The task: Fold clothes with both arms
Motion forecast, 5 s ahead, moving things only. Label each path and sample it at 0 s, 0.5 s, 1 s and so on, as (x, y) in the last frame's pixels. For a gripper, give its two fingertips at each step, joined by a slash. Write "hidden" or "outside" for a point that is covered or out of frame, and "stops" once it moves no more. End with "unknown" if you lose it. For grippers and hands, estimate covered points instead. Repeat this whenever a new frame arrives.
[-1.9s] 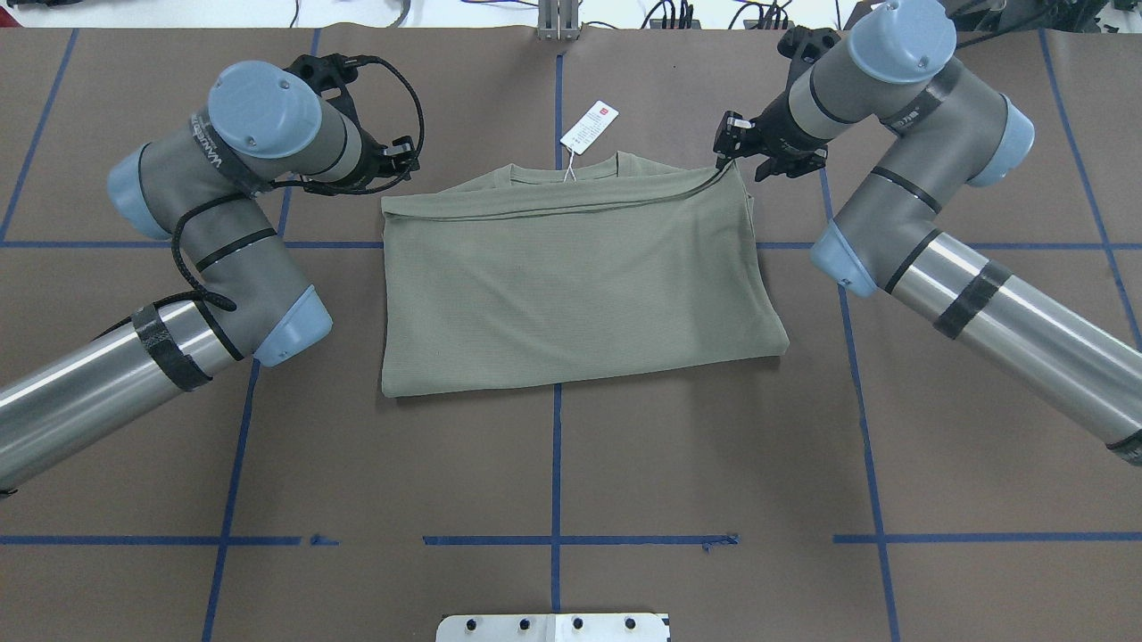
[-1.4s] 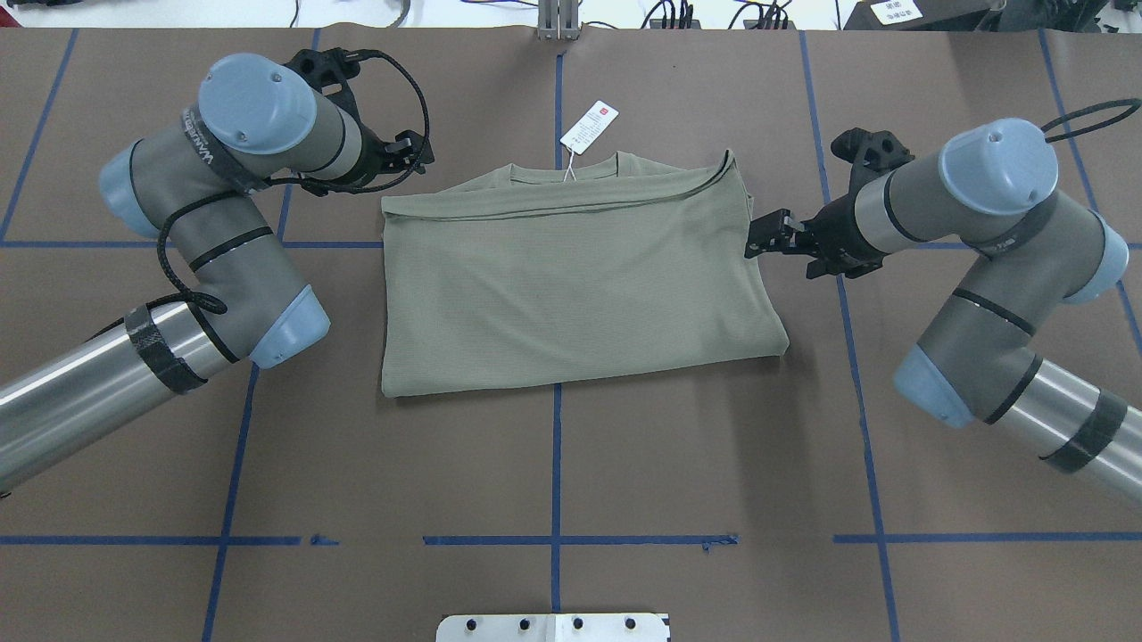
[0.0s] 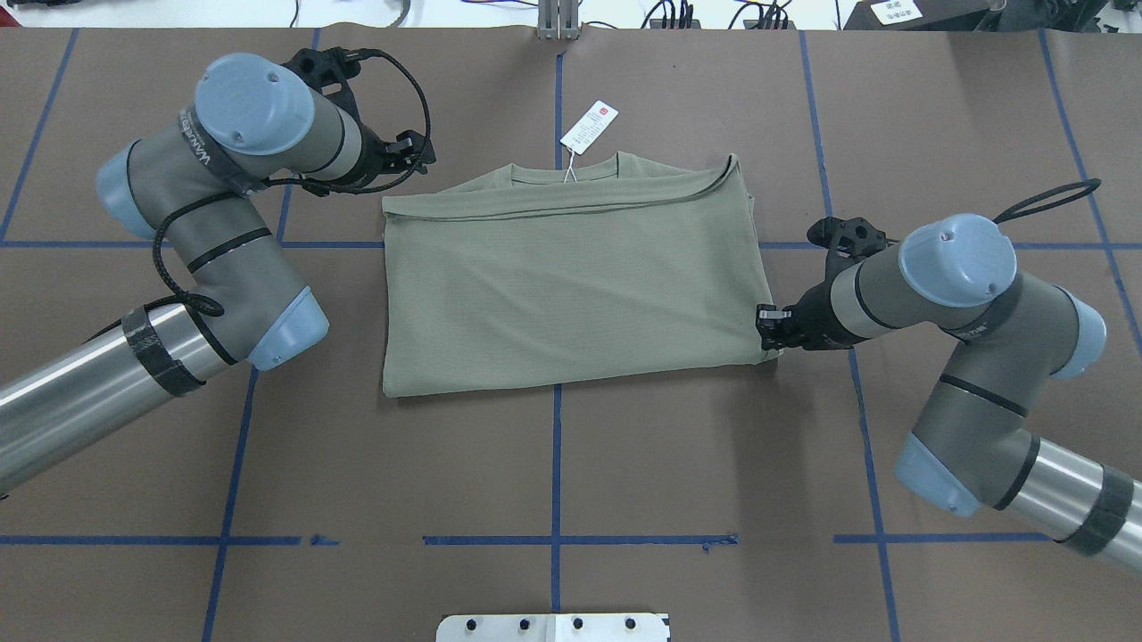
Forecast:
olive green T-shirt with tag: (576, 278) (616, 325) (687, 421) (686, 428) (685, 434) (685, 435) (685, 435) (685, 435) (683, 435) (657, 412) (618, 351)
robot's left gripper: (359, 185)/(421, 167) (363, 181)/(426, 163) (364, 184)/(427, 166) (381, 220)/(444, 204) (426, 348)/(489, 328) (430, 403)/(494, 379) (444, 426)/(503, 403) (471, 420)/(491, 412) (469, 399)/(472, 398) (425, 301)/(428, 299) (452, 202)/(455, 201)
robot's right gripper: (763, 345)/(766, 346) (790, 445)/(793, 446) (820, 616)/(823, 616) (797, 633)/(842, 639) (780, 514)/(850, 532) (785, 467)/(853, 489) (787, 458)/(855, 481) (791, 451)/(858, 475) (792, 448)/(859, 472) (791, 444)/(857, 469) (783, 438)/(849, 462)

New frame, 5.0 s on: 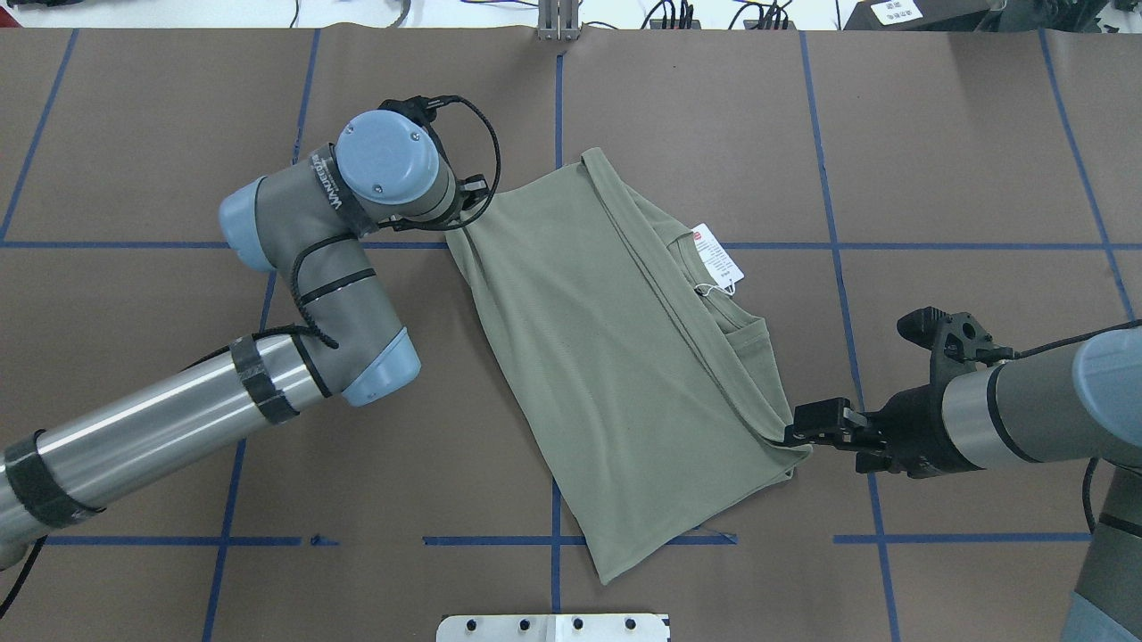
olive green T-shirt with tag: (621, 355) (592, 305) (587, 289) stops
robot's left gripper: (450, 210)/(452, 209) (466, 125)/(468, 125) (473, 100)/(495, 97) (406, 64)/(467, 60) (336, 107)/(403, 111) (305, 161)/(377, 166) (310, 174)/(382, 178) (311, 174)/(383, 178) (316, 175)/(388, 179) (335, 185)/(407, 187) (343, 186)/(415, 189)
robot's right gripper: (783, 438)/(849, 463) (776, 432)/(842, 457) (770, 427)/(836, 451) (741, 400)/(810, 419) (678, 370)/(752, 366) (663, 395)/(731, 378) (664, 411)/(730, 392) (669, 421)/(733, 400) (680, 415)/(744, 395) (734, 413)/(799, 393) (735, 379)/(802, 360)

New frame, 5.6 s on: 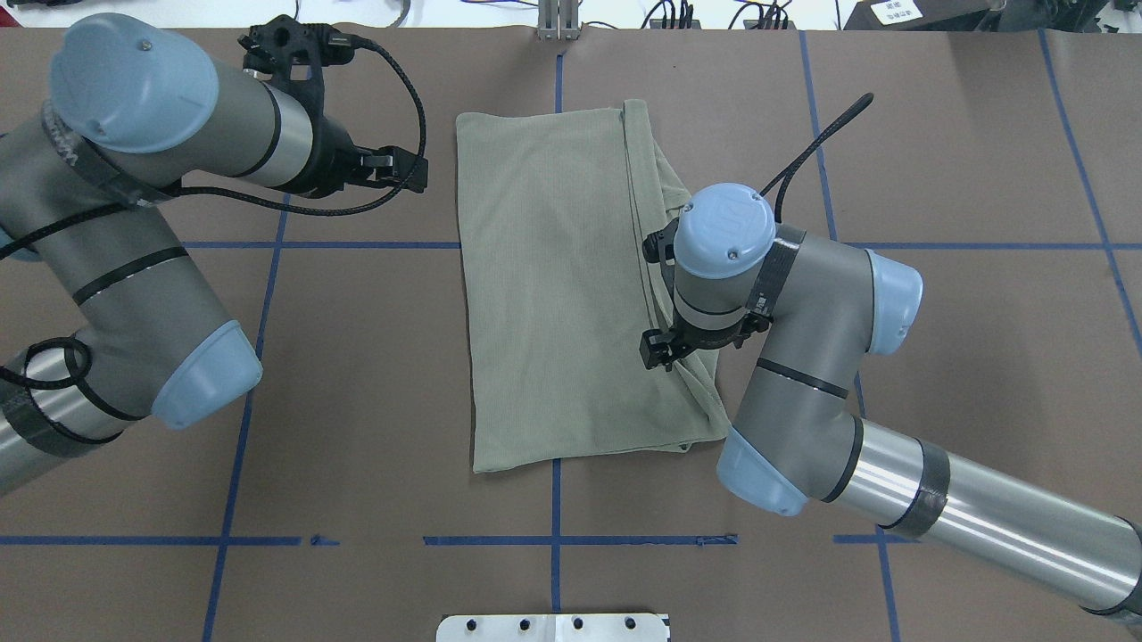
robot's right gripper: (666, 370)/(728, 349) (668, 384)/(728, 363) (681, 380)/(741, 358) (717, 359)/(777, 337) (742, 339)/(803, 318) (671, 288)/(732, 268) (652, 293)/(709, 273) (668, 284)/(725, 263) (725, 256)/(781, 233) (720, 220)/(777, 197) (665, 198)/(724, 179)

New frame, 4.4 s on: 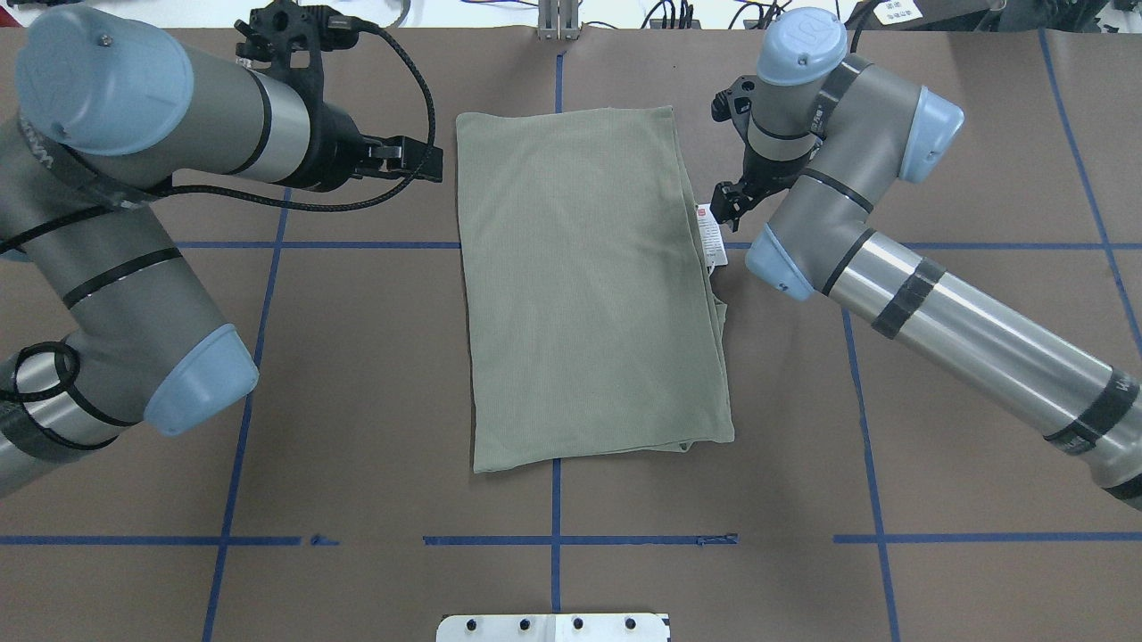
robot's left gripper: (364, 168)/(437, 172) (359, 177)/(431, 180) (410, 332)/(474, 314) (447, 454)/(512, 427) (457, 458)/(518, 433) (469, 457)/(518, 436) (483, 453)/(513, 441) (500, 450)/(502, 449) (505, 449)/(506, 449) stops
robot's right gripper: (731, 228)/(787, 205) (668, 191)/(726, 171) (675, 262)/(739, 249) (668, 293)/(735, 285) (666, 298)/(733, 290) (667, 298)/(733, 290) (667, 298)/(734, 290) (665, 304)/(732, 297) (639, 333)/(706, 349) (656, 376)/(718, 407) (664, 405)/(724, 438)

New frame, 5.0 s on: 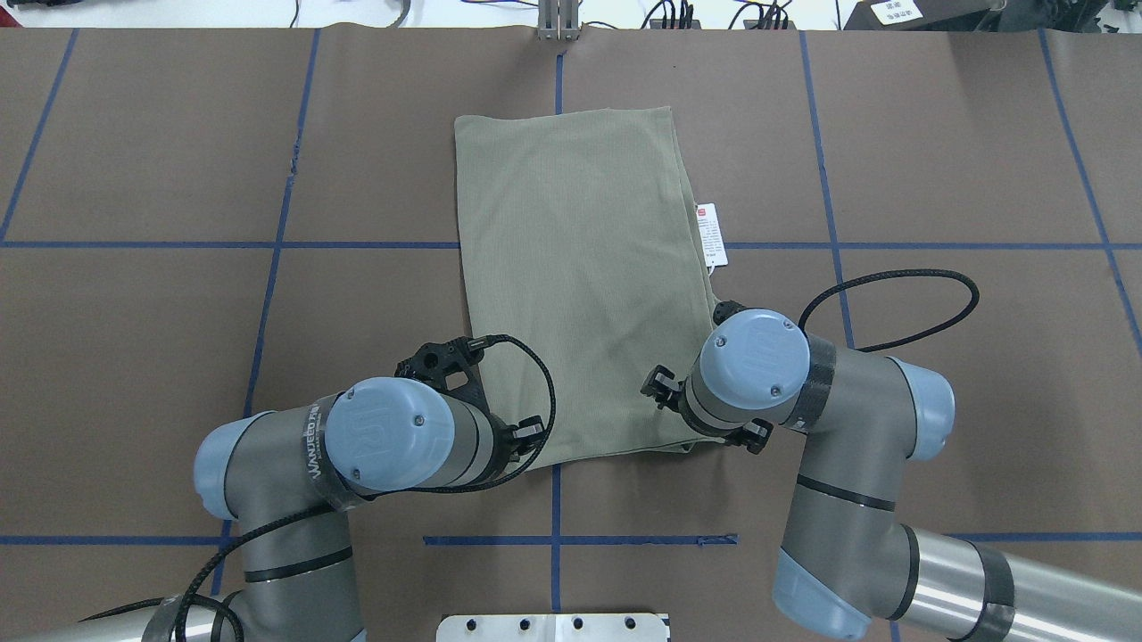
robot's right gripper: (663, 404)/(724, 437) (670, 416)/(730, 449) (673, 425)/(733, 458) (688, 439)/(716, 454) (688, 440)/(718, 456) (672, 442)/(733, 475) (671, 449)/(733, 481) (675, 451)/(731, 480) (675, 452)/(731, 481) (677, 449)/(722, 472) (682, 449)/(715, 467)

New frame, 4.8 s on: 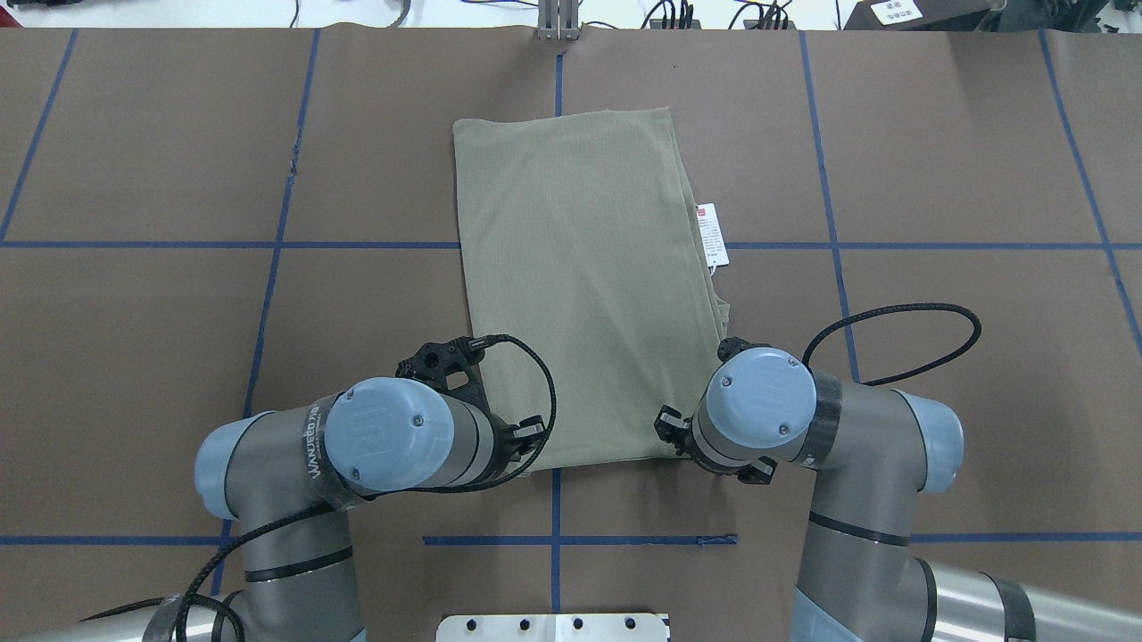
olive green T-shirt with tag: (589, 292) (589, 294) (589, 295) (589, 296) (582, 346) (576, 380) (575, 342) (572, 310) (567, 295) (562, 283) (557, 271)
robot's left gripper: (512, 451)/(514, 451) (513, 451)/(515, 451) (514, 452)/(515, 451) (511, 455)/(513, 454) (492, 517)/(494, 516) (485, 545)/(487, 545) (472, 398)/(474, 397) (476, 308)/(478, 308) (464, 258)/(466, 257) (465, 216)/(467, 216) (399, 148)/(430, 140)
robot's right gripper: (681, 449)/(717, 468) (694, 454)/(698, 456) (689, 443)/(691, 444) (681, 439)/(682, 440) (665, 505)/(667, 506) (667, 523)/(669, 524) (654, 402)/(656, 403) (636, 273)/(637, 274) (619, 213)/(621, 214) (618, 206)/(619, 207) (623, 169)/(647, 191)

